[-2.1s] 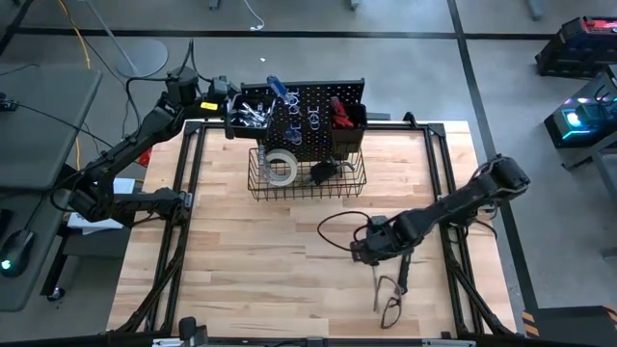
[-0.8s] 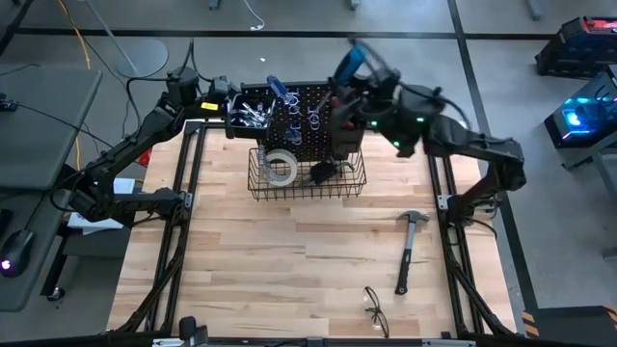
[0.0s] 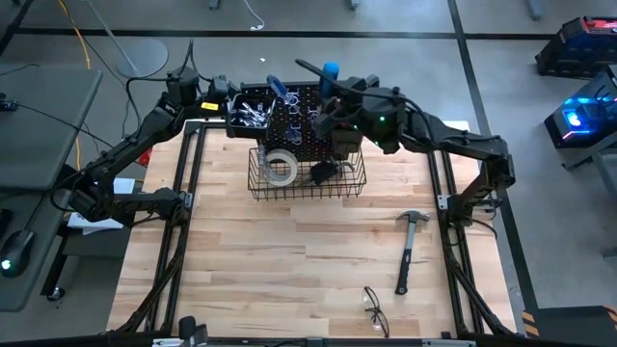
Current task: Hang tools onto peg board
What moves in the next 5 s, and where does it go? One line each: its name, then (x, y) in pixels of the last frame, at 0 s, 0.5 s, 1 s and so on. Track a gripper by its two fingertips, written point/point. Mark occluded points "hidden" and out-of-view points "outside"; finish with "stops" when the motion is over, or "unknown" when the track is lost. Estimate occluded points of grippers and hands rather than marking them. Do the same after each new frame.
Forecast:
blue-handled screwdriver: (325, 92) (326, 94) (323, 104) (318, 113) stops
robot's right gripper: (317, 90)/(324, 86) (318, 95)/(325, 90) (313, 98)/(327, 88) (314, 86)/(329, 75) (327, 74)/(344, 62) (359, 195)/(372, 187) (385, 253)/(400, 250) (401, 237)/(417, 239) (402, 236)/(417, 240) (404, 234)/(418, 240) (406, 227)/(409, 227)

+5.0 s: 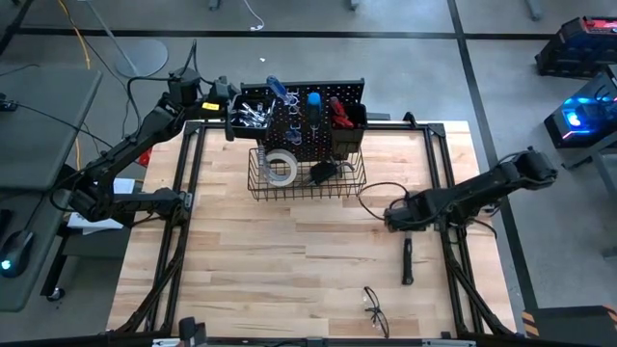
claw hammer: (408, 240) (395, 194) (411, 94) (404, 54) (373, 66) (354, 73) (335, 80) stops
robot's right gripper: (406, 227)/(409, 227) (389, 198)/(392, 198) (396, 74)/(399, 73) (359, 61)/(363, 60) (369, 62)/(373, 61) (352, 84)/(356, 82) (345, 87)/(359, 82) (344, 86)/(358, 81) (354, 75)/(368, 68) (345, 171)/(352, 163) (359, 283)/(371, 276)

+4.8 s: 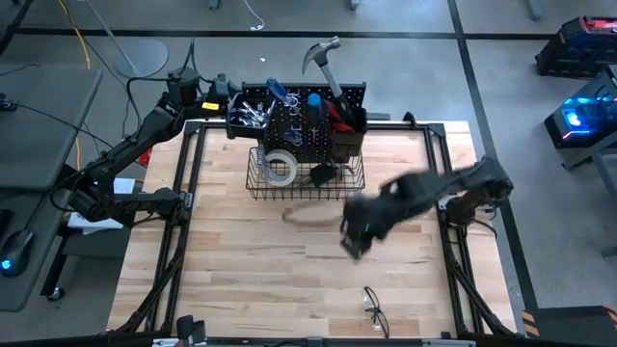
black-framed glasses: (376, 311) (376, 311) (376, 311) (365, 274) (339, 196) (333, 176) (333, 172) (333, 172) (333, 174) stops
robot's right gripper: (353, 245)/(363, 236) (356, 296)/(368, 292) (362, 296)/(371, 292) (359, 278)/(359, 278) (322, 162)/(322, 162) (328, 177)/(328, 177) (336, 166)/(336, 166) (341, 157)/(341, 157) (338, 158)/(339, 164) (352, 162)/(353, 167) (356, 158)/(358, 164)

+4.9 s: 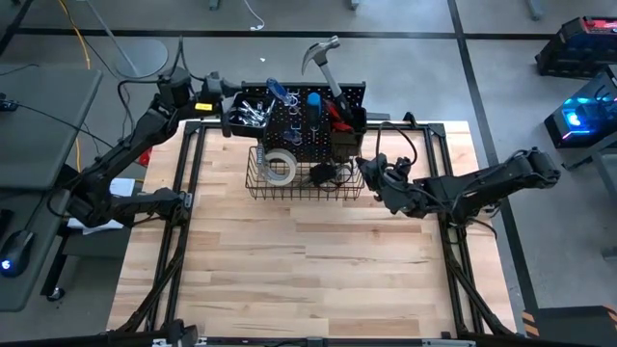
robot's left gripper: (251, 91)/(256, 109) (247, 95)/(252, 113) (238, 98)/(244, 116) (229, 103)/(235, 121) (226, 122)/(225, 133) (229, 144)/(229, 144) (271, 202)/(271, 202) (255, 194)/(255, 194) (250, 195)/(250, 195) (248, 188)/(248, 188) (249, 190)/(249, 190)
robot's right gripper: (356, 158)/(358, 164) (356, 159)/(358, 164) (356, 159)/(358, 164) (355, 161)/(357, 166) (383, 163)/(384, 165) (406, 150)/(406, 150) (395, 150)/(395, 150) (391, 139)/(391, 139) (392, 157)/(392, 157) (377, 167)/(377, 167) (372, 176)/(372, 176)

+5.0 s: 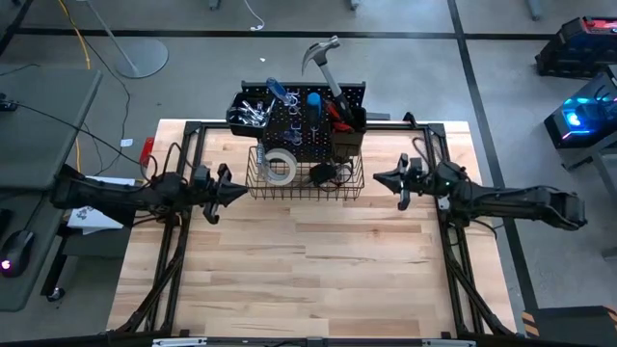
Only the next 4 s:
robot's left gripper: (249, 190)/(249, 190) (245, 190)/(245, 190) (241, 196)/(241, 196) (242, 211)/(242, 212) stops
robot's right gripper: (372, 176)/(372, 176) (376, 191)/(376, 191) (380, 189)/(380, 189) (398, 173)/(398, 173) (392, 179)/(392, 179) (388, 183)/(388, 183) stops

